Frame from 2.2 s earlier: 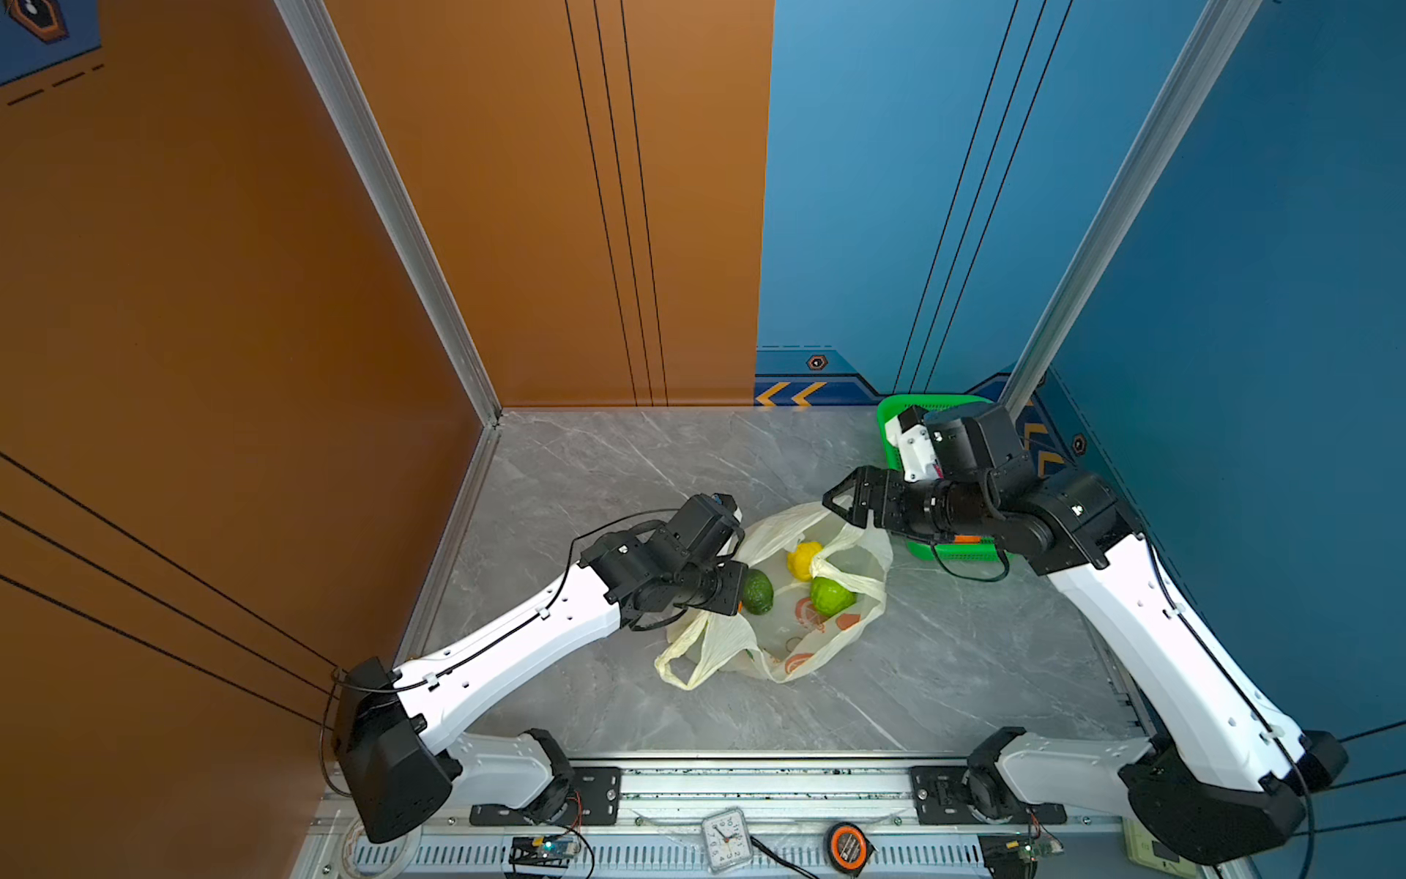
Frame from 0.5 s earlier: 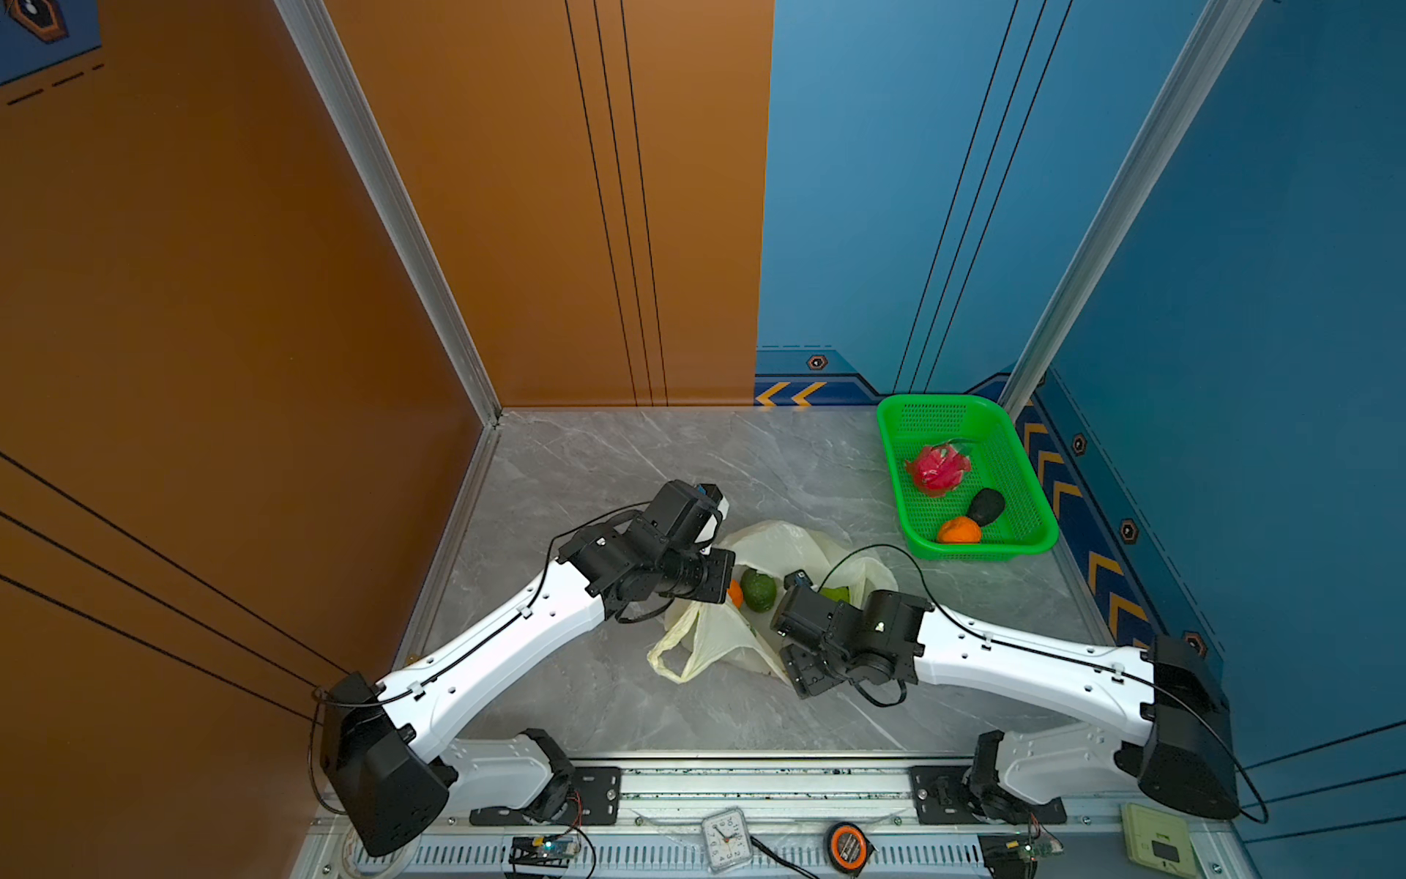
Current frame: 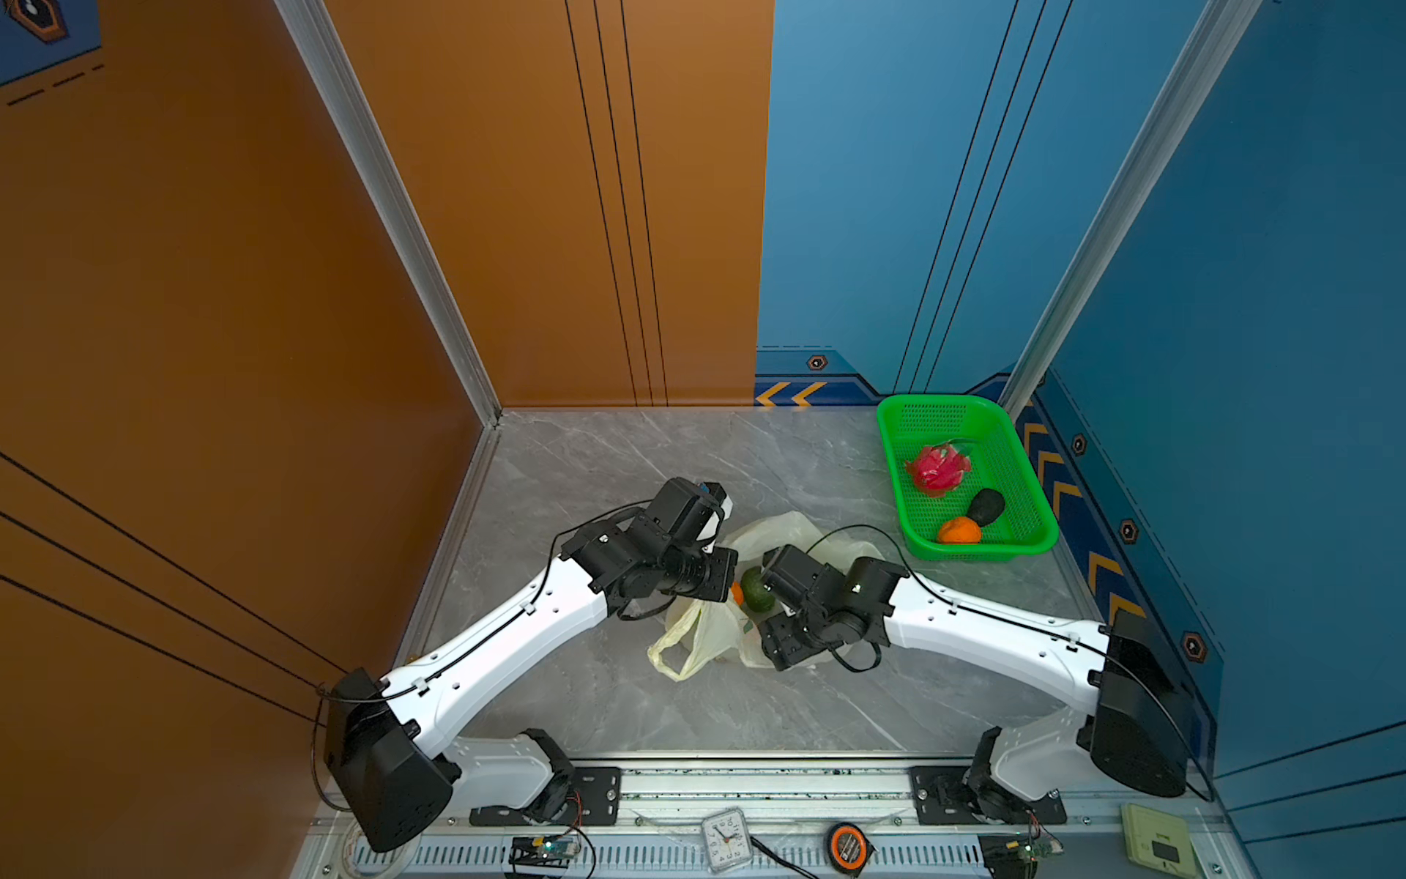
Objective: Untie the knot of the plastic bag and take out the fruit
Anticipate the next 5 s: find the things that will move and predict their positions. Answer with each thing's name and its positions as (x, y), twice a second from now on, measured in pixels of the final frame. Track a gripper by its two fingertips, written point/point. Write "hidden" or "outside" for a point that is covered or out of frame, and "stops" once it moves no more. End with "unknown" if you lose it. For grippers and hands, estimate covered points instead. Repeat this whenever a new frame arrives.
dark green round fruit: (758, 589) (756, 589) (757, 591) (754, 593) (758, 602) hidden hidden (753, 604) (772, 594) (859, 491) (930, 483)
robot's left gripper: (733, 578)/(733, 578) (739, 596)/(739, 596) (740, 601)/(740, 601) (732, 615)/(732, 615) (728, 639)/(728, 639) (732, 635)/(732, 635) (730, 632)/(730, 632) (735, 611)/(735, 611) stops
robot's right gripper: (767, 650)/(808, 631) (782, 572)/(836, 576) (751, 580)/(798, 594) (737, 668)/(787, 675) (752, 603)/(799, 622) (735, 589)/(779, 604) (748, 593)/(775, 600) (743, 608)/(771, 612) (759, 603)/(788, 607) (839, 488)/(863, 503) (938, 479)/(959, 499)

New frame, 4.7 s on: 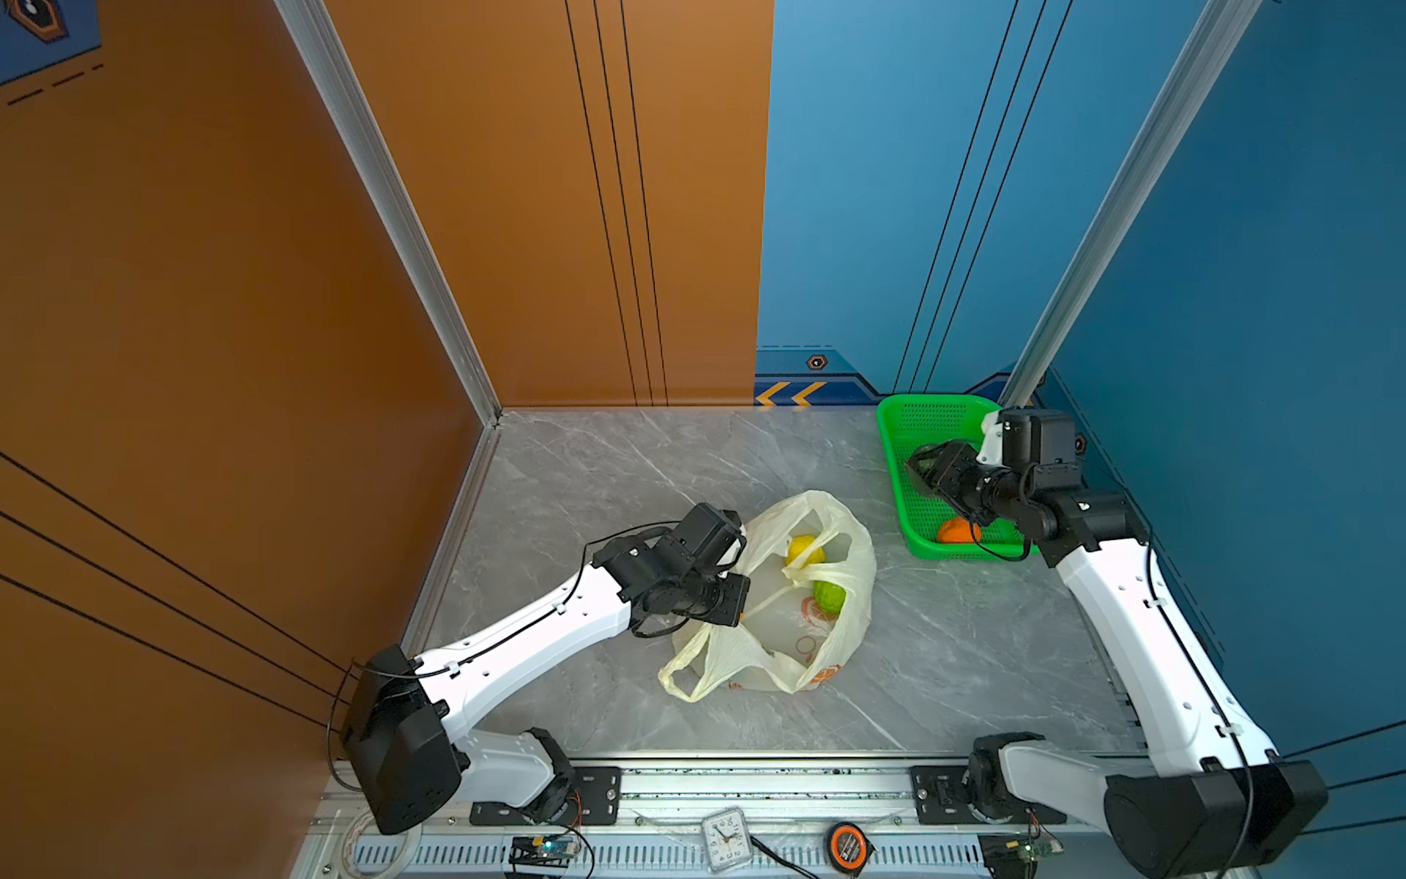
dark green round fruit: (929, 466) (931, 497) (931, 516) hidden (949, 505) stops
robot's left gripper: (740, 607)/(740, 607) (742, 606)/(743, 606) (742, 604)/(742, 604) (742, 602)/(742, 602) (742, 601)/(742, 601) (741, 599)/(741, 599) (740, 615)/(740, 615) (758, 621)/(759, 621) (777, 626)/(777, 626) (776, 623)/(776, 623) (778, 599)/(778, 599)
robot's right gripper: (912, 464)/(934, 483) (928, 493)/(950, 512) (922, 487)/(957, 512) (846, 508)/(884, 523) (776, 606)/(816, 609) (761, 627)/(800, 628) (809, 575)/(853, 585) (827, 574)/(877, 585) (819, 571)/(870, 585) (822, 575)/(862, 587) (795, 594)/(834, 599)

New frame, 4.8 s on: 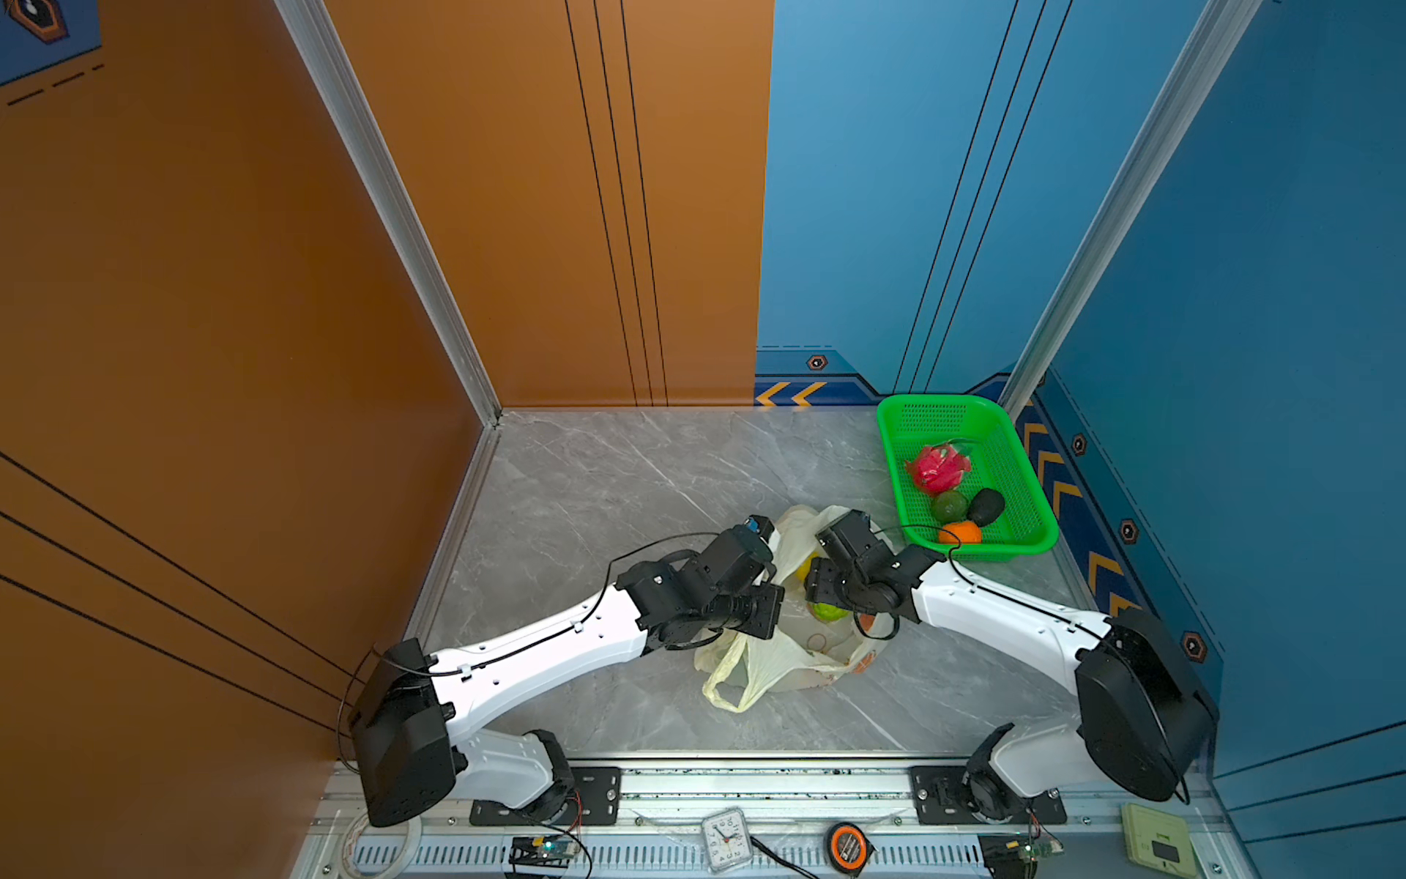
light green mottled fruit: (828, 602) (808, 624) (806, 617) (806, 618) (795, 634) (795, 645) (797, 649) (788, 644) (785, 644) (784, 642) (778, 631)
yellow fruit: (813, 576) (795, 578) (779, 594) (771, 602) (767, 601) stops
robot's left gripper: (777, 606)/(777, 606) (772, 603)/(772, 603) (757, 596)/(757, 596) (761, 601)/(761, 601) (750, 622)/(750, 622) (745, 613)/(746, 614) (748, 624)/(748, 625) (750, 630)/(750, 630) (750, 630)/(750, 630) (750, 630)/(750, 630) (743, 621)/(744, 621)
robot's right gripper: (809, 584)/(849, 593) (783, 611)/(822, 610) (785, 605)/(825, 601) (786, 596)/(828, 597) (767, 620)/(824, 618) (763, 669)/(817, 651) (749, 636)/(798, 627) (762, 647)/(816, 647) (774, 639)/(829, 647) (773, 637)/(810, 643) (770, 640)/(808, 644)

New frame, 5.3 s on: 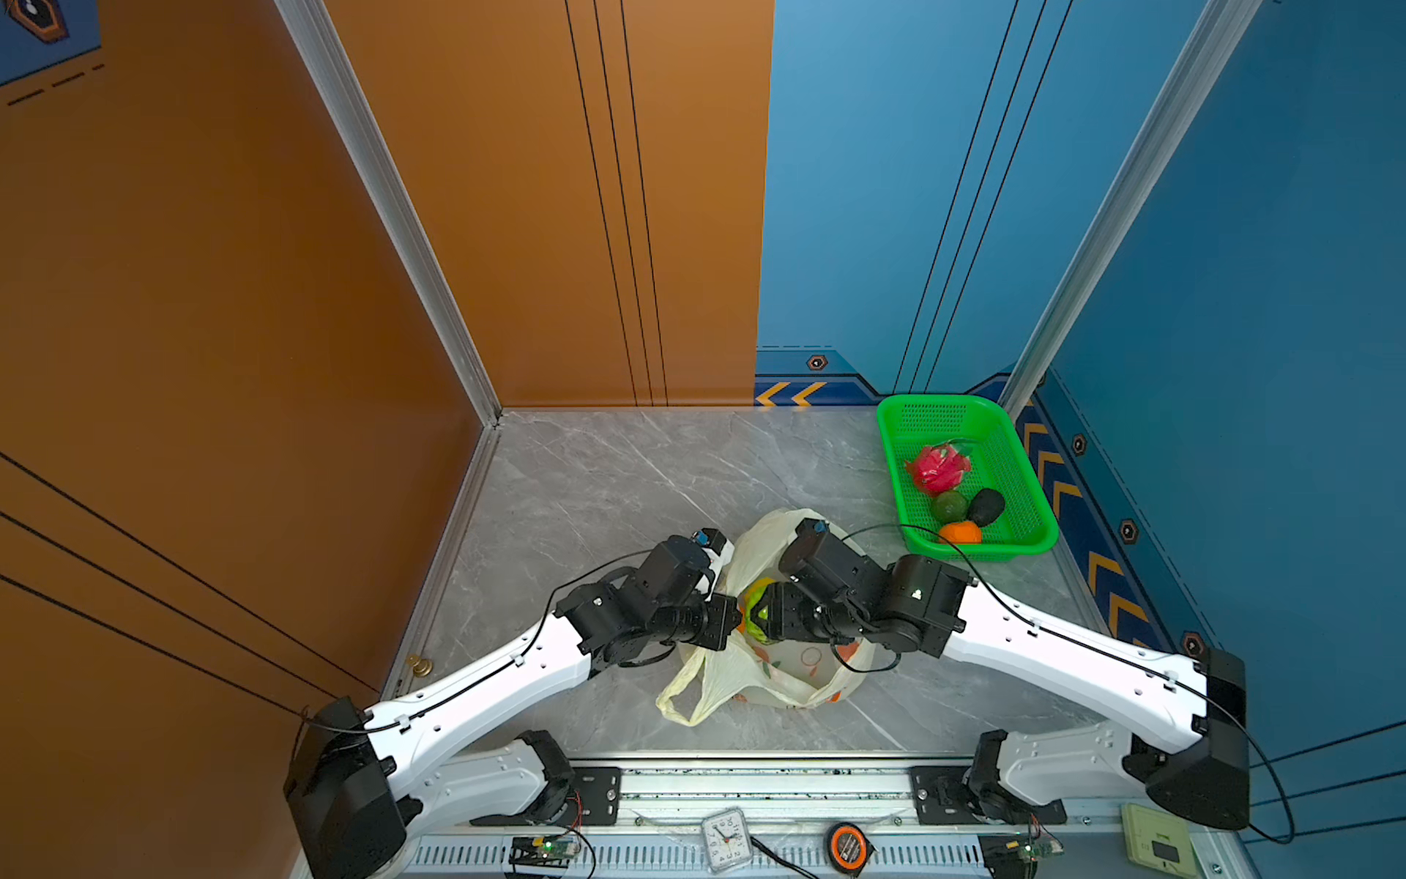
light green mottled fruit: (767, 613) (800, 532) (907, 505) (931, 505) (925, 508) hidden (925, 508) stops
robot's left gripper: (740, 619)/(740, 619) (740, 616)/(740, 616) (742, 616)/(743, 616) (739, 621)/(740, 621) (736, 619)/(737, 619) (738, 613)/(739, 613) (737, 601)/(737, 601) (739, 589)/(740, 589) (746, 589)/(747, 589) (739, 609)/(739, 609) (738, 611)/(738, 611)
robot's right gripper: (758, 616)/(795, 619) (793, 529)/(827, 542) (910, 477)/(941, 498) (919, 492)/(960, 516) (889, 483)/(941, 500) (799, 561)/(848, 556) (761, 646)/(806, 620) (775, 678)/(815, 647) (770, 690)/(809, 658) (750, 641)/(800, 627) (747, 620)/(800, 625)

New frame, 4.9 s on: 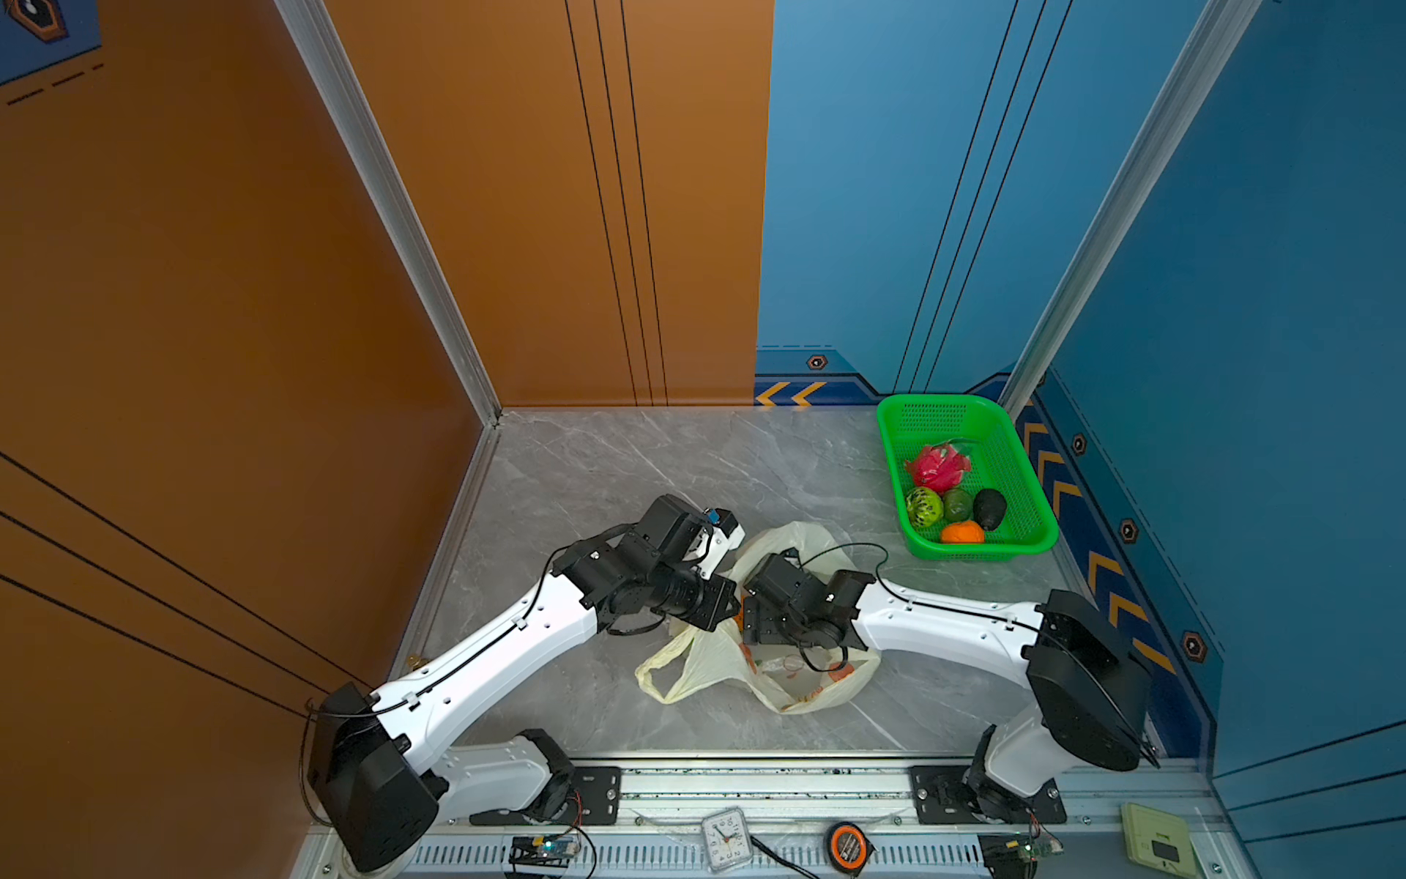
yellow fruit: hidden hidden hidden hidden (755, 635) (773, 616) (830, 558) (911, 510) (967, 487) (984, 474) (984, 474)
robot's right gripper: (747, 623)/(800, 625) (739, 610)/(782, 616) (755, 608)/(781, 612) (750, 611)/(775, 613) (745, 646)/(770, 643) (760, 637)/(786, 634) (814, 572)/(838, 576) (916, 503)/(937, 516) (964, 479)/(984, 495) (971, 455)/(1004, 482) (959, 450)/(998, 477)

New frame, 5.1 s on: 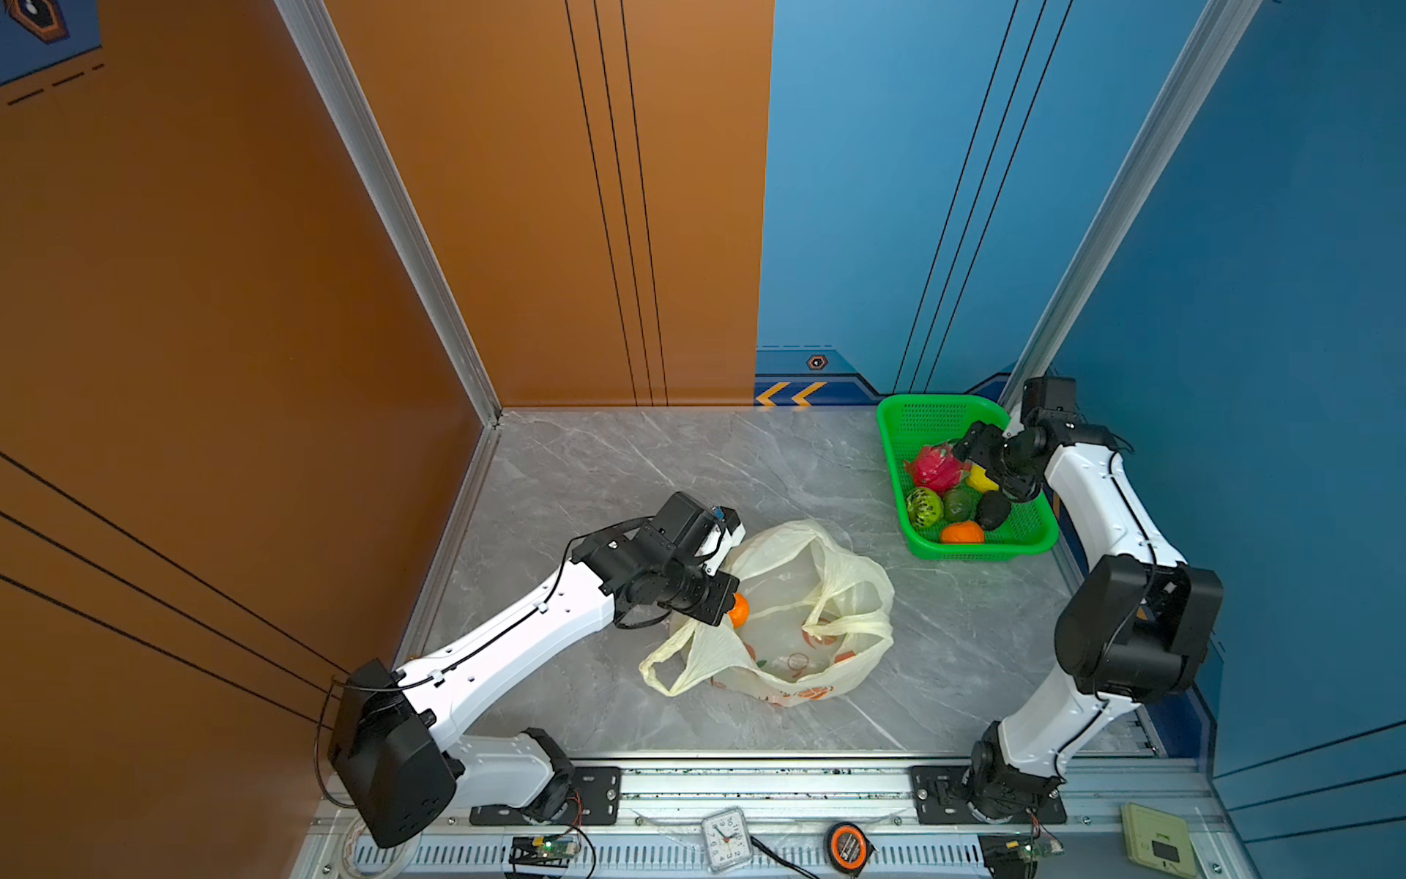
cream plastic bag: (789, 615) (789, 617) (783, 625) (770, 635) (759, 651) (751, 646) (750, 627) (773, 616) (785, 625) (794, 629) (782, 641)
orange fruit: (734, 609) (734, 609) (736, 612) (729, 618) (723, 630) hidden hidden (734, 615) hidden (764, 615) (769, 617)
small dark green fruit: hidden hidden hidden hidden hidden hidden (707, 655) hidden hidden (751, 653) (741, 660)
robot's left gripper: (734, 606)/(734, 606) (731, 608)/(732, 609) (725, 606)/(725, 606) (723, 608)/(723, 608) (715, 620)/(715, 620) (705, 640)/(705, 640) (704, 641)/(704, 641) (734, 617)/(734, 617) (740, 635)/(740, 635) (724, 644)/(724, 644) (723, 639)/(723, 639)
robot's right gripper: (955, 451)/(994, 477) (838, 520)/(881, 525) (765, 623)/(808, 612) (723, 659)/(766, 647) (703, 692)/(752, 675) (704, 642)/(758, 647) (701, 620)/(751, 634) (777, 590)/(828, 612) (799, 603)/(851, 625) (748, 639)/(795, 650) (723, 707)/(773, 693)

